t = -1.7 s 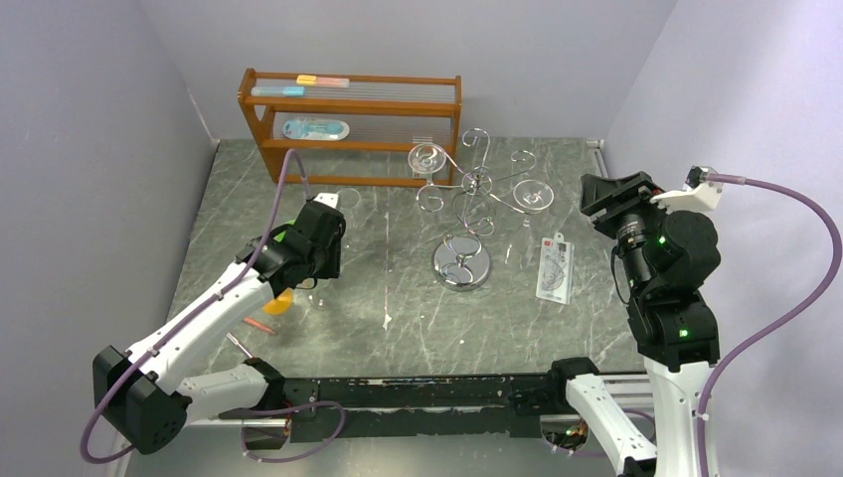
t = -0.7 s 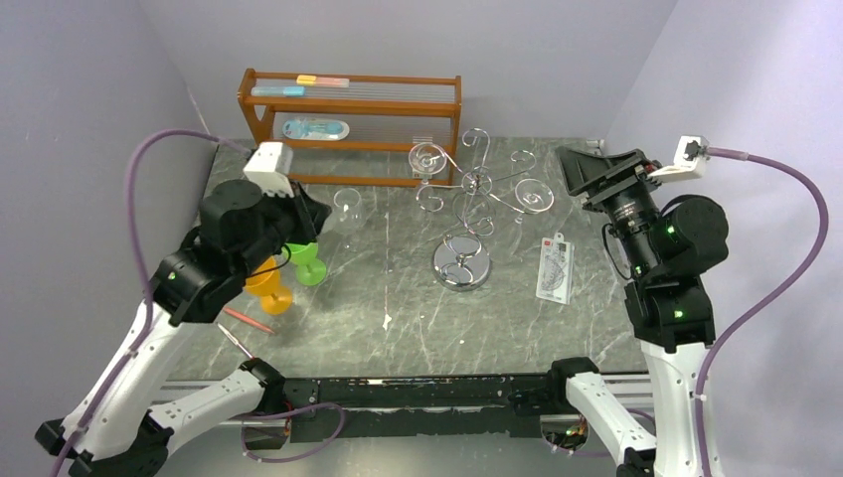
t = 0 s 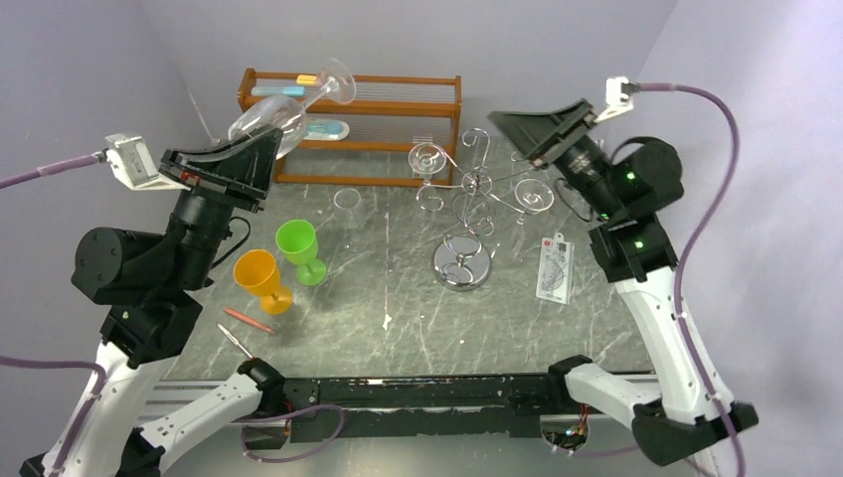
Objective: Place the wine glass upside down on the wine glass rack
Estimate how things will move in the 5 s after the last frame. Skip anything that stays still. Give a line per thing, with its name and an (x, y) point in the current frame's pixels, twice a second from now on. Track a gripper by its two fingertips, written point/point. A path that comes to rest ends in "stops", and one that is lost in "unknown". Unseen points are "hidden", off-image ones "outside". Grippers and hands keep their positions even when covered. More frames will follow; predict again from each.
clear wine glass: (290, 113) (343, 109) (351, 111) (356, 120) (367, 133) (377, 147) (445, 192) (480, 237) (493, 245) stops
robot's left gripper: (273, 128)/(276, 129) (321, 121)/(323, 122) (313, 133)/(315, 135) (316, 140)/(317, 143) (311, 154)/(313, 164) (302, 169)/(315, 195) (300, 186)/(327, 211) (320, 181)/(349, 202) (349, 182)/(376, 200) (355, 184)/(381, 201) (360, 186)/(385, 202)
robot's right gripper: (490, 114)/(497, 118) (361, 132)/(374, 135) (367, 111)/(372, 119) (363, 103)/(364, 107) (362, 109)/(362, 109) (386, 126)/(386, 126) (451, 171)/(451, 171) (481, 222)/(481, 222) (499, 232)/(499, 232) (501, 235)/(502, 235) (493, 238)/(493, 238)

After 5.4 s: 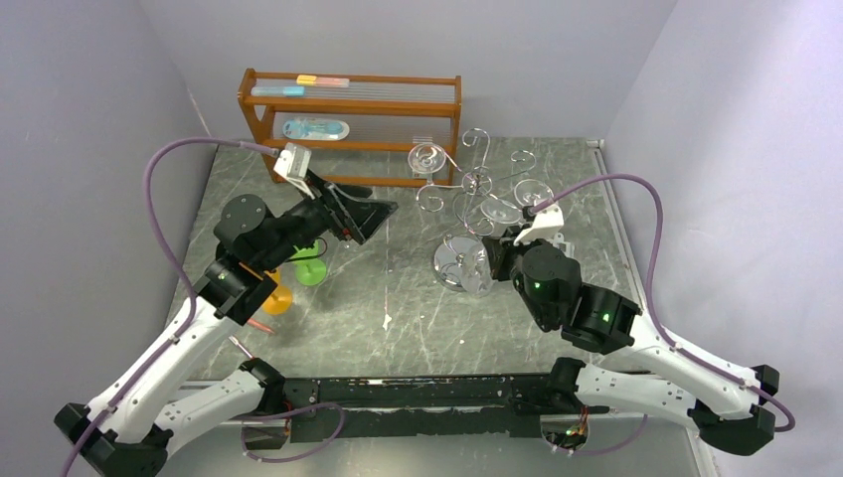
clear wine glass: (485, 246) (481, 246) (478, 245) (473, 246) (466, 248) (475, 246) stops
robot's left gripper: (370, 190)/(394, 203) (388, 201)/(410, 208) (390, 201)/(411, 208) (395, 202)/(415, 208) (397, 204)/(417, 210) (394, 205)/(415, 211) (380, 206)/(406, 211) (358, 198)/(389, 203) (332, 200)/(369, 204) (353, 193)/(380, 195) (348, 197)/(371, 199)
robot's right gripper: (490, 236)/(490, 236) (485, 231)/(485, 231) (477, 233)/(477, 233) (473, 236)/(474, 236) (466, 238)/(466, 237) (474, 237)/(474, 237) (479, 240)/(479, 240) (476, 247)/(492, 240) (516, 251)/(535, 242) (536, 238)/(556, 223) (496, 210)/(516, 194)

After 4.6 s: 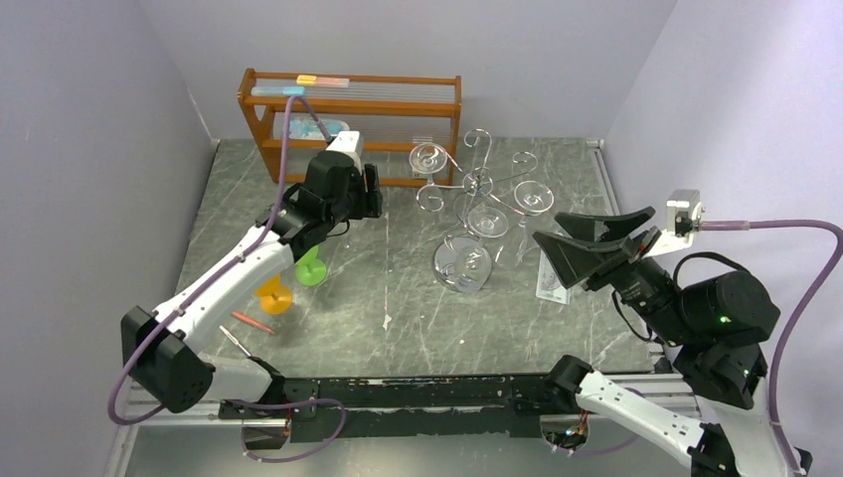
clear wine glass: (348, 217) (348, 217) (346, 215) (332, 196) (308, 162) (316, 138) (323, 137) (323, 139) (323, 147) (361, 178) (390, 215)
robot's left gripper: (353, 194)/(380, 196) (350, 199)/(370, 201) (361, 201)/(363, 201) (346, 187)/(348, 188) (296, 163)/(298, 163) (293, 145)/(295, 145) (291, 152)/(291, 153) (287, 160)/(287, 161) (285, 162)/(289, 170) (272, 194)/(293, 211) (291, 182)/(321, 203)
robot's right gripper: (536, 230)/(555, 213) (486, 206)/(505, 189) (475, 199)/(493, 181) (457, 187)/(474, 175) (425, 173)/(437, 171) (362, 169)/(373, 175) (333, 134)/(336, 147) (330, 125)/(330, 130) (330, 126)/(330, 127) (378, 160)/(378, 160) (378, 209)/(378, 208)

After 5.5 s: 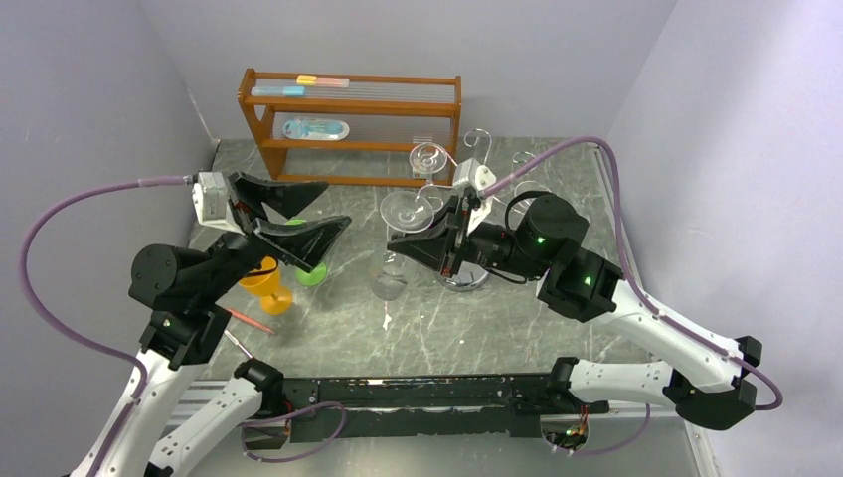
clear wine glass: (396, 242) (398, 246) (394, 244) (389, 242) (386, 241) (381, 238) (376, 236) (370, 232) (375, 225) (377, 227) (374, 235)
robot's left gripper: (325, 183)/(346, 215) (357, 196)/(363, 209) (374, 213)/(374, 218) (377, 228)/(376, 228) (377, 234)/(377, 234) (372, 223)/(372, 223) (363, 222)/(363, 222) (354, 221)/(356, 222) (322, 213)/(339, 241) (364, 221)/(373, 249) (382, 233)/(384, 246)
robot's right gripper: (391, 240)/(391, 239) (391, 245)/(391, 245) (387, 245)/(387, 245) (377, 246)/(377, 246) (375, 258)/(381, 238) (388, 274)/(396, 237) (379, 233)/(390, 223) (379, 222)/(379, 222) (385, 215)/(385, 215) (387, 219)/(387, 219) (385, 225)/(385, 225)

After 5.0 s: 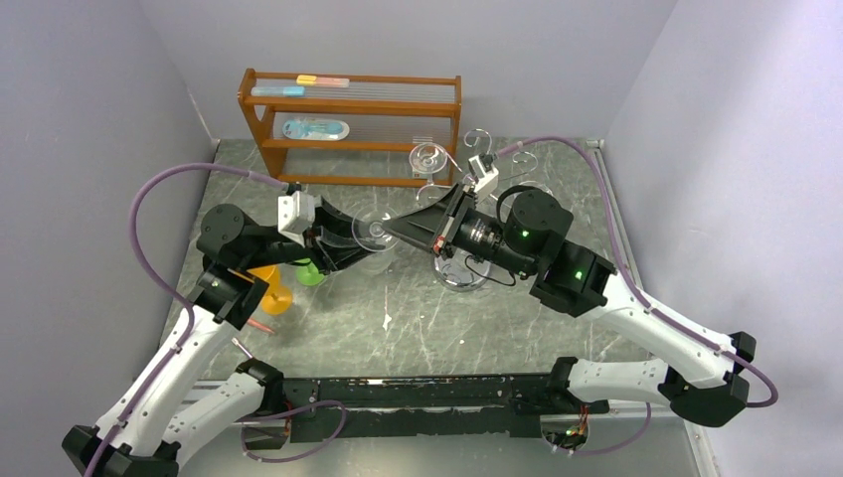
clear wine glass: (374, 235) (373, 240) (377, 248) (411, 239) (430, 228) (435, 226) (436, 222) (435, 218) (431, 213) (424, 208) (416, 209)
robot's left gripper: (382, 233)/(383, 246) (386, 245)/(386, 247) (386, 251)/(386, 253) (425, 245)/(425, 246) (445, 226)/(445, 228) (447, 224)/(448, 226) (448, 218)/(448, 220) (449, 217)/(450, 218) (445, 206)/(446, 207) (436, 198)/(437, 199) (422, 197)/(423, 198)
robot's right gripper: (385, 225)/(385, 225) (383, 224)/(383, 224) (426, 190)/(437, 197) (487, 178)/(498, 183) (489, 177)/(500, 182) (487, 178)/(497, 183) (485, 178)/(494, 184) (480, 180)/(488, 185) (467, 186)/(472, 187) stops

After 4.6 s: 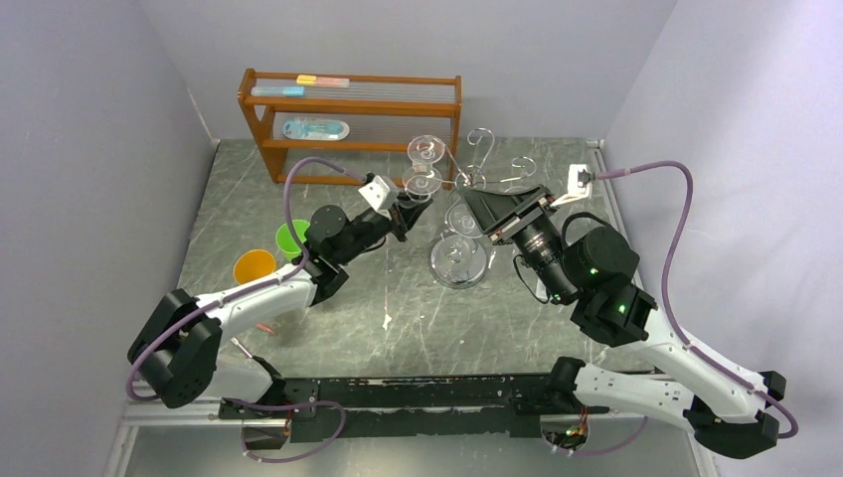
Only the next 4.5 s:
green plastic wine glass: (302, 250) (302, 250) (302, 250) (302, 250) (302, 250) (302, 250) (302, 248) (298, 222) (276, 151) (291, 134)
robot's left gripper: (431, 195)/(432, 196) (421, 198)/(422, 200) (429, 204)/(434, 211) (402, 203)/(421, 229) (331, 226)/(364, 234) (294, 239)/(324, 236) (310, 243)/(319, 243) (314, 217)/(314, 217) (269, 147)/(270, 147) (266, 139)/(266, 139)
robot's right gripper: (463, 187)/(468, 189) (464, 188)/(469, 189) (468, 187)/(472, 188) (472, 188)/(478, 190) (478, 193)/(486, 196) (496, 199)/(502, 202) (497, 198)/(503, 200) (507, 191)/(513, 192) (483, 171)/(488, 172) (424, 153)/(438, 148)

